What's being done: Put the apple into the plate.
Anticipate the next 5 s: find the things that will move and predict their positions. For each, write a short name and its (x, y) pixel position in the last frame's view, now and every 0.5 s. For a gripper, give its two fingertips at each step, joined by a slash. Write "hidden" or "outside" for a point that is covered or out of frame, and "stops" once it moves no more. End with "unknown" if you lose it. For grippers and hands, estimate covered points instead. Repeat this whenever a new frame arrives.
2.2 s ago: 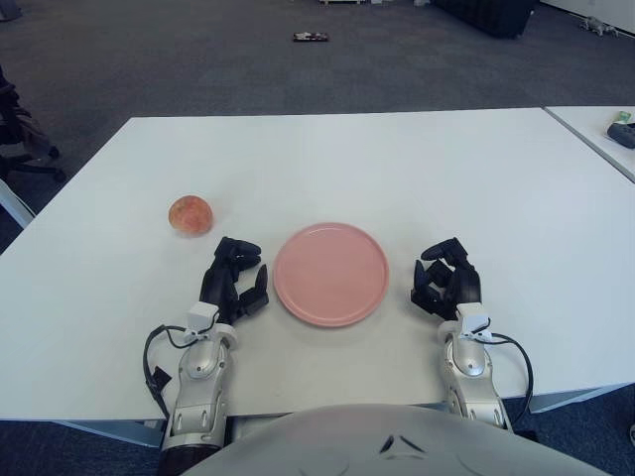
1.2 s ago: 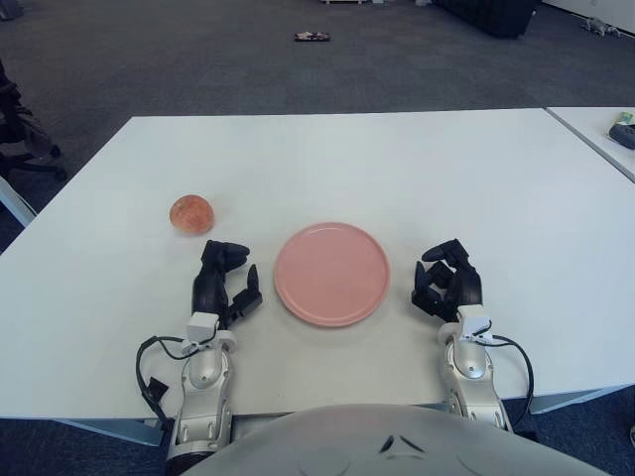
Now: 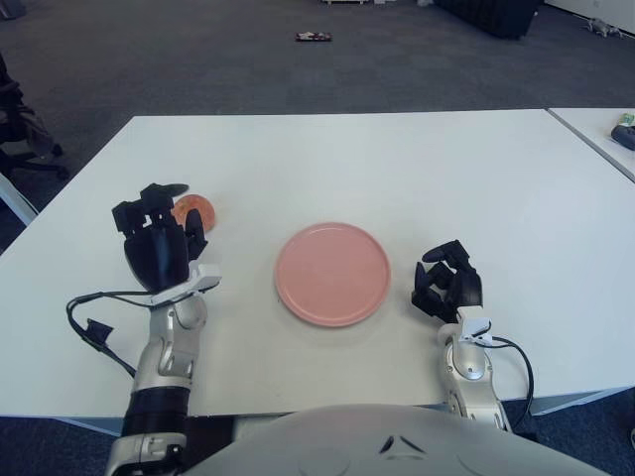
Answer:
left gripper: (193, 209)/(188, 187) (209, 217)/(171, 163) (221, 221)/(174, 153) (224, 221)/(182, 160) (227, 219)/(188, 165) (230, 215)/(195, 169) (230, 215)/(203, 178) (222, 220)/(210, 185) (215, 223)/(213, 186) stops

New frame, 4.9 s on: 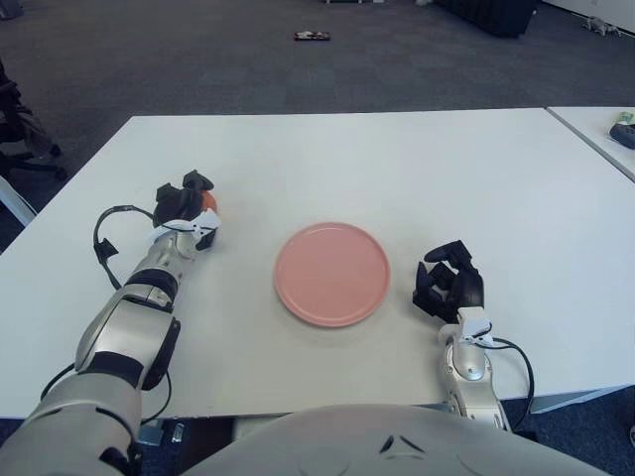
red apple: (195, 206) (196, 207) (218, 202) (246, 187) (282, 191) (312, 217) (335, 249) (334, 265) (334, 273) (340, 276) (355, 282)
left gripper: (213, 225)/(213, 186) (215, 226)/(214, 186) (235, 219)/(238, 180) (261, 204)/(266, 163) (294, 211)/(305, 168) (318, 241)/(339, 202) (335, 276)/(366, 244) (334, 293)/(366, 268) (332, 298)/(366, 279) (337, 303)/(370, 282) (347, 318)/(392, 272)

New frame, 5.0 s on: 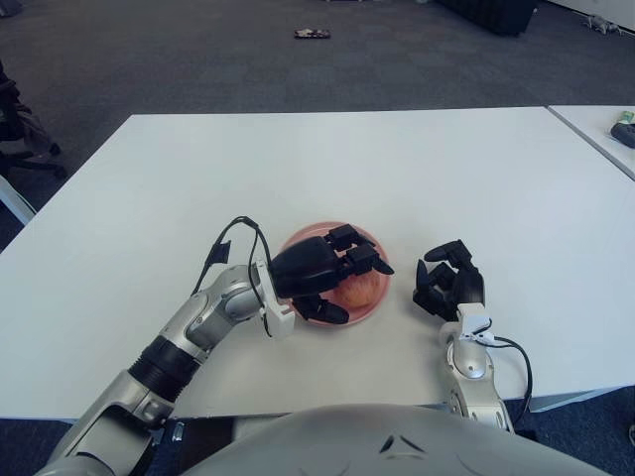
red apple: (355, 282) (351, 273) (338, 276) (337, 277) (341, 278) (345, 279) (346, 285) (345, 292) stops
left gripper: (347, 318)/(392, 272) (349, 313)/(390, 236) (333, 285)/(355, 191) (309, 266)/(320, 193) (283, 252)/(288, 208) (257, 238)/(256, 223) (254, 235)/(251, 227) (256, 236)/(252, 228) (259, 239)/(255, 231) (261, 245)/(259, 237) (261, 251)/(259, 242)

